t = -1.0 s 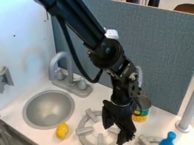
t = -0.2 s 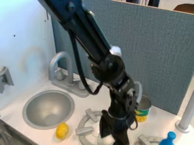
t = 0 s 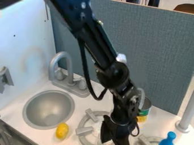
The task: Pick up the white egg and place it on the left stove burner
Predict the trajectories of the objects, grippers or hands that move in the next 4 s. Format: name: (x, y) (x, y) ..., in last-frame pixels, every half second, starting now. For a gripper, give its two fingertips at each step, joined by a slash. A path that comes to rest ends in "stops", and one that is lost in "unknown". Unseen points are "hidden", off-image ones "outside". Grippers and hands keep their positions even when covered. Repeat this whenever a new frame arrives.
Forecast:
white egg: hidden hidden hidden hidden (105, 134) (104, 130) (102, 126) (96, 124) (98, 126)
black robot gripper: (103, 142)/(117, 144) (106, 144)/(119, 144) (109, 144)/(122, 144) (106, 140)/(117, 144) (103, 135)/(112, 144) (99, 128)/(108, 139) (96, 123)/(105, 134) (90, 121)/(101, 132) (90, 123)/(103, 136)

